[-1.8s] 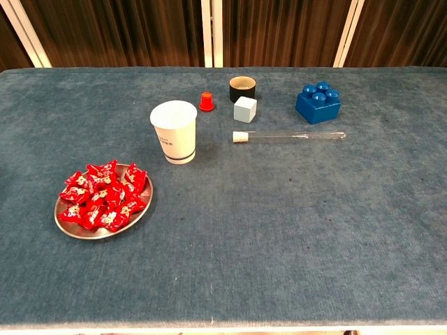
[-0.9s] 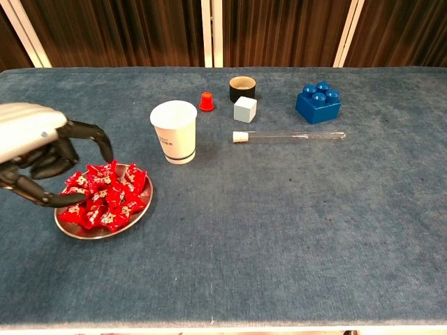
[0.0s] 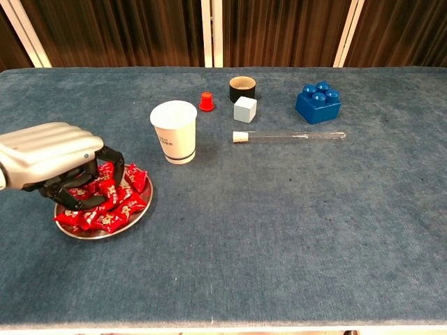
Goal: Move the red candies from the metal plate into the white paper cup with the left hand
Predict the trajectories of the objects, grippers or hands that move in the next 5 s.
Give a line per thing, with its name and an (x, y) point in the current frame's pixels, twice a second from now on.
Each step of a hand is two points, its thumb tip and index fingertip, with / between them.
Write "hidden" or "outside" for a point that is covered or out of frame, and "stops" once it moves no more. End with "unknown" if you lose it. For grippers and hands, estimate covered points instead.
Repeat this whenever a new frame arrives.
red wrapped candy: (109, 193) (112, 170) (164, 81) hidden hidden hidden hidden hidden hidden hidden hidden
red wrapped candy: (124, 193) (128, 189) (128, 189) (128, 189) (128, 189) (129, 190) (127, 190) (126, 173) (140, 99) (168, 96) (175, 130)
red wrapped candy: (136, 177) (133, 175) (133, 175) (133, 175) (133, 175) (133, 175) (130, 175) stops
left robot hand: (103, 199)/(117, 184) (109, 179)/(114, 165) (161, 84)/(162, 70) (155, 99)/(169, 64) (130, 135)/(149, 103) (122, 183)/(141, 162) (124, 201)/(140, 185) (123, 181)/(134, 170) (139, 105)/(147, 93) (162, 95)/(170, 78) (133, 117)/(149, 78)

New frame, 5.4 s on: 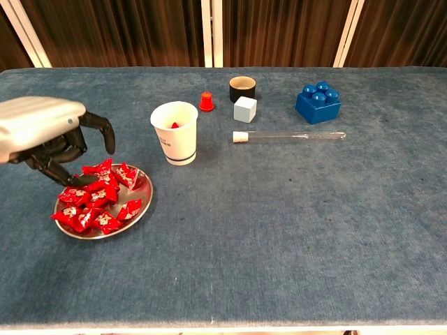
red wrapped candy: (102, 197) (102, 197) (102, 197) (109, 160) (158, 101) (177, 96) hidden hidden hidden hidden hidden
red wrapped candy: (102, 181) (101, 182) (100, 183) (103, 183) (103, 184) (103, 184) (103, 184) (103, 184) (102, 185) (101, 186) (106, 162)
red wrapped candy: (85, 219) (80, 222) (73, 225) (76, 223) stops
left robot hand: (96, 179)/(111, 153) (100, 197)/(110, 173) (101, 210)/(107, 188) (110, 169)/(114, 152) (160, 110)/(163, 92) (176, 102)/(182, 88) (136, 102)/(150, 75) (108, 160)/(123, 132) (104, 191)/(115, 166) (102, 196)/(108, 177) (108, 171)/(113, 154)

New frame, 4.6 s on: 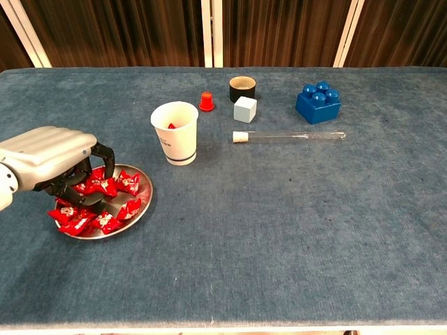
red wrapped candy: (101, 186) (106, 159) (141, 126) (173, 102) (176, 131) (176, 131) (176, 131) (176, 131) (176, 131) (176, 131) hidden
red wrapped candy: (93, 175) (93, 176) (93, 176) (93, 176) (93, 176) (93, 176) (94, 176) (91, 173) (110, 139) (160, 94) (177, 127)
left robot hand: (102, 196)/(108, 178) (109, 167)/(114, 150) (143, 134)/(147, 119) (168, 104)/(172, 89) (122, 112)/(129, 82) (91, 164)/(100, 138) (94, 186)/(101, 166) (95, 180)/(99, 165) (115, 143)/(118, 132) (162, 92)/(166, 79) (167, 113)/(172, 94)

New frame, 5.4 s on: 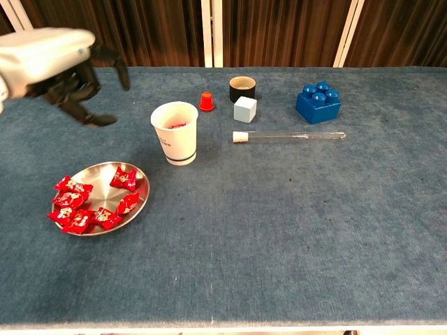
red wrapped candy: (73, 186) (73, 186) (74, 186) (78, 187) (89, 159) (144, 119) (178, 107) (172, 128) stops
left robot hand: (115, 119)/(127, 89) (68, 178)/(83, 153) (70, 191)/(85, 168) (76, 192)/(83, 179) (86, 166)/(90, 152) (142, 125)/(144, 112) (175, 104)/(179, 87) (145, 125)/(153, 98) (118, 158)/(127, 132) (124, 188)/(135, 166) (112, 191)/(125, 173)

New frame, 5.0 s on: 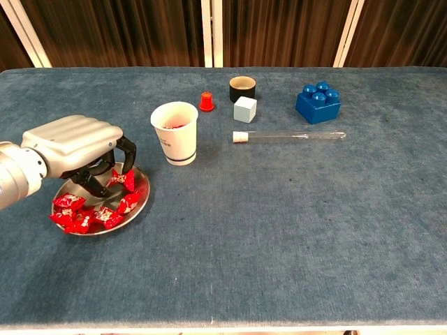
red wrapped candy: (122, 179) (126, 122) (174, 94) (175, 120) stops
red wrapped candy: (69, 202) (69, 202) (69, 202) (69, 202) (69, 202) (69, 202) (70, 202) (74, 198) (75, 196) (111, 147) (165, 109)
left robot hand: (112, 191)/(125, 173) (124, 131)/(125, 113) (174, 100)/(174, 86) (163, 118)/(173, 84) (86, 142)/(95, 118) (65, 193)/(78, 164) (64, 207)/(80, 179) (74, 207)/(90, 184) (79, 204)/(85, 188) (114, 154)/(118, 139) (166, 113)/(170, 97)

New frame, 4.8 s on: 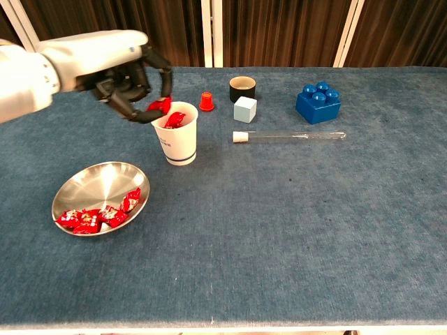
red wrapped candy: (159, 107) (172, 113) (162, 117) stops
red wrapped candy: (130, 200) (130, 200) (130, 200) (130, 200) (130, 200) (129, 198) (124, 196) (110, 194) (115, 142) (162, 98) (177, 105)
red wrapped candy: (69, 219) (69, 219) (69, 219) (69, 219) (69, 218) (69, 214) (67, 213) (61, 207) stops
red wrapped candy: (87, 221) (87, 221) (87, 221) (87, 221) (87, 221) (85, 218) (82, 214) (79, 208) stops
red wrapped candy: (112, 216) (112, 216) (112, 216) (112, 216) (112, 215) (108, 210) (100, 202) stops
left robot hand: (163, 113)/(166, 97) (170, 113)/(176, 98) (128, 126)/(144, 90) (84, 178)/(107, 141) (102, 210)/(125, 174) (114, 213)/(134, 184) (117, 210)/(132, 186) (117, 200)/(120, 188) (125, 147)/(127, 136) (171, 102)/(172, 91) (186, 110)/(186, 99)

